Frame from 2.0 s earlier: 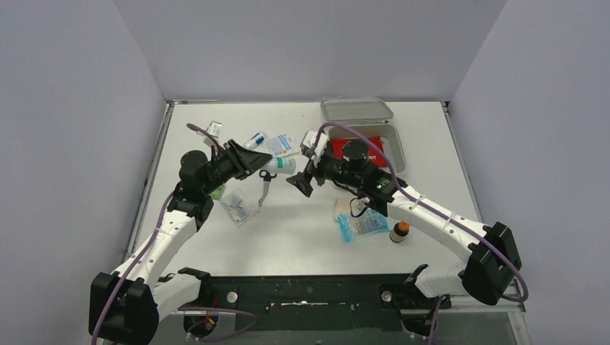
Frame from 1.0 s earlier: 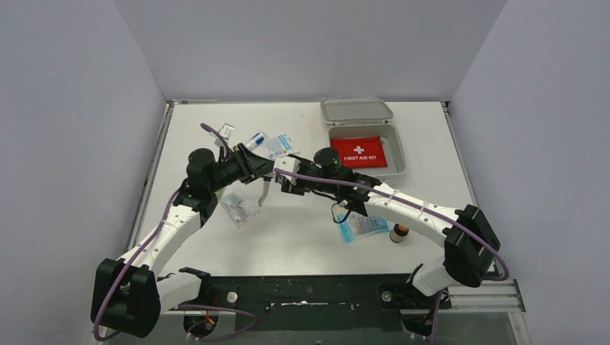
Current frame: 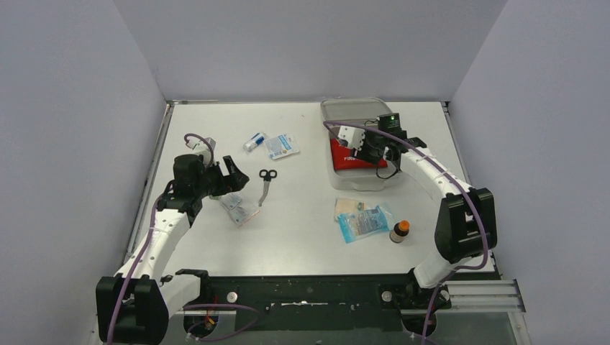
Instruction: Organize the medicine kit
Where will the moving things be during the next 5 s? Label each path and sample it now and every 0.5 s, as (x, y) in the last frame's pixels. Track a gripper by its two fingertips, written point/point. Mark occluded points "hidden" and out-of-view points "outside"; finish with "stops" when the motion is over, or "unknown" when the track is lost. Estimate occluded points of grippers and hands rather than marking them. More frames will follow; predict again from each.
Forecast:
brown bottle with orange cap: (399, 232) (399, 232) (399, 232) (399, 232) (399, 232) (399, 232) (399, 232) (399, 229) (399, 220) (388, 195) (383, 160)
right gripper: (354, 154)/(359, 162) (345, 169)/(364, 172) (344, 157)/(361, 169) (355, 133)/(361, 158) (382, 171)/(393, 190) (392, 206)/(412, 224) (394, 217)/(414, 233) (395, 219)/(412, 232) (395, 213)/(408, 221) (387, 189)/(395, 197) (382, 155)/(388, 164)

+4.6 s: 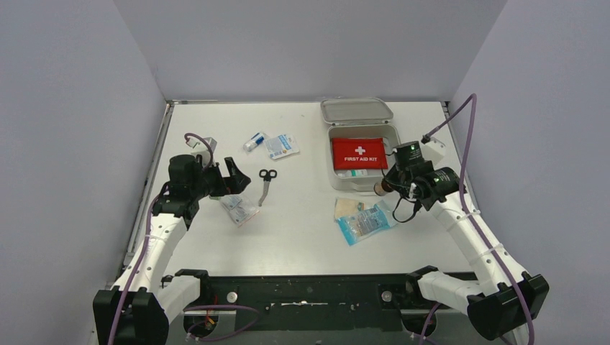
brown bottle with orange cap: (384, 186) (383, 154) hidden hidden (367, 170) hidden (368, 167) (370, 170) stops
left gripper: (228, 157)/(251, 180) (230, 159)/(253, 182) (231, 159)/(254, 182) (231, 159)/(254, 182) (231, 159)/(254, 182) (232, 159)/(254, 183) (232, 159)/(254, 183) (232, 159)/(254, 183) (231, 160)/(253, 183) (229, 161)/(246, 186) (224, 158)/(237, 187)
right gripper: (384, 180)/(391, 189) (382, 151)/(388, 159) (387, 158)/(394, 167) (364, 164)/(373, 169) (359, 164)/(367, 168) (357, 161)/(365, 166) (350, 158)/(361, 164) (355, 159)/(367, 168) (361, 167)/(377, 168) (363, 163)/(379, 167) (359, 126)/(355, 159)

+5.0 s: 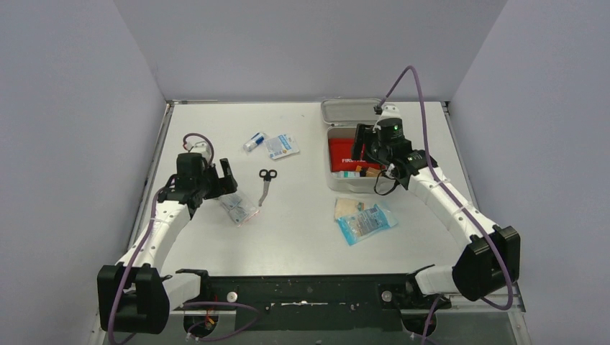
small green box: hidden (216, 193) (216, 193) (217, 193) (218, 191) (228, 182) (260, 175) (272, 173) hidden hidden hidden
left gripper: (224, 158)/(236, 187) (220, 149)/(229, 180) (226, 162)/(229, 189) (220, 182)/(218, 193) (219, 184)/(218, 191) (229, 174)/(228, 181) (264, 167)/(260, 177) (280, 164)/(274, 175) (288, 166)/(283, 174) (288, 162)/(284, 172) (266, 140)/(291, 163)
right gripper: (359, 126)/(355, 159) (352, 133)/(346, 168) (344, 154)/(363, 175) (339, 158)/(361, 176) (335, 164)/(355, 177) (322, 169)/(341, 181) (290, 178)/(306, 191) (275, 178)/(288, 191) (277, 174)/(287, 189) (288, 170)/(296, 183) (338, 152)/(338, 166)

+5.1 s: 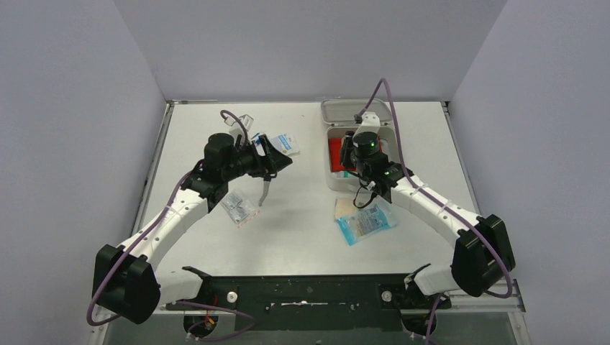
left gripper: (263, 136)/(292, 162) (268, 156)/(277, 185) (264, 164)/(262, 199) (265, 167)/(261, 202) (265, 167)/(261, 202) (266, 168)/(261, 203) (266, 168)/(261, 203) (265, 167)/(261, 203) stops
right gripper: (345, 150)/(344, 164) (374, 155)/(382, 160) (372, 156)/(379, 159) (367, 155)/(375, 158) (363, 156)/(372, 159) (364, 155)/(373, 158) (368, 152)/(377, 155) stops

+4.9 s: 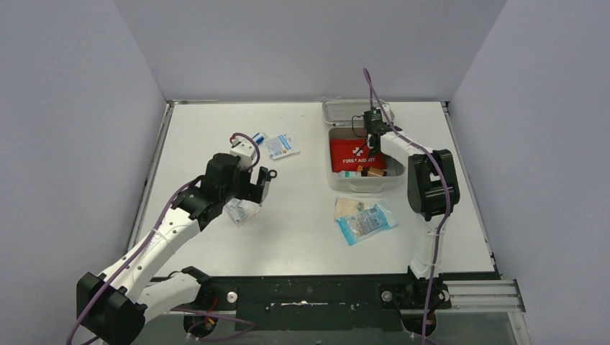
white and blue bandage roll: (254, 142) (254, 142) (254, 142) (254, 141) (253, 140) (254, 139) (280, 141) (296, 142) (300, 147) (313, 150) (354, 153)
left gripper: (265, 167)/(260, 202) (242, 143)/(247, 176) (248, 112)/(250, 142) (248, 117)/(250, 140) (248, 126)/(249, 141) (250, 135)/(251, 142) (274, 141)/(273, 146) (290, 143)/(289, 147) (295, 147)/(293, 150) (287, 149)/(288, 157) (265, 149)/(278, 167)
right gripper: (370, 150)/(380, 153) (366, 135)/(381, 147) (347, 112)/(345, 144) (344, 114)/(340, 147) (344, 119)/(338, 151) (340, 124)/(334, 155) (311, 138)/(324, 157) (296, 145)/(313, 159) (295, 143)/(306, 154) (309, 143)/(318, 152) (349, 147)/(359, 154)

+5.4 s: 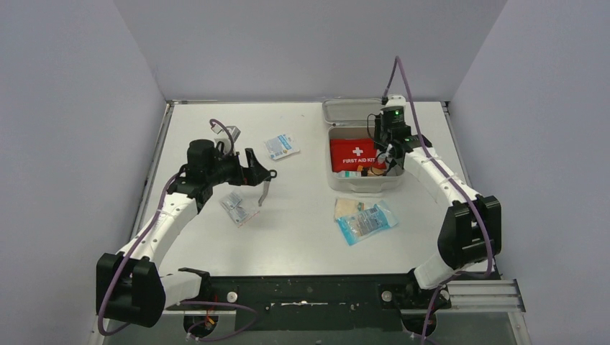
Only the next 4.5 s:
white and blue bandage roll: (385, 155) (388, 161) (392, 166) (394, 168) (394, 167) (394, 167) hidden hidden hidden hidden
left gripper: (249, 149)/(270, 175) (251, 151)/(270, 178) (253, 154)/(270, 181) (252, 154)/(269, 181) (250, 155)/(263, 184) (247, 157)/(258, 186) (235, 167)/(247, 196) (230, 182)/(240, 203) (231, 197)/(234, 206) (234, 197)/(235, 202)
right gripper: (379, 151)/(390, 155) (381, 158)/(392, 162) (383, 165)/(395, 169) (379, 163)/(395, 167) (375, 158)/(391, 160) (371, 151)/(385, 154) (367, 128)/(366, 154) (363, 118)/(355, 153) (363, 120)/(354, 155) (356, 123)/(345, 158)

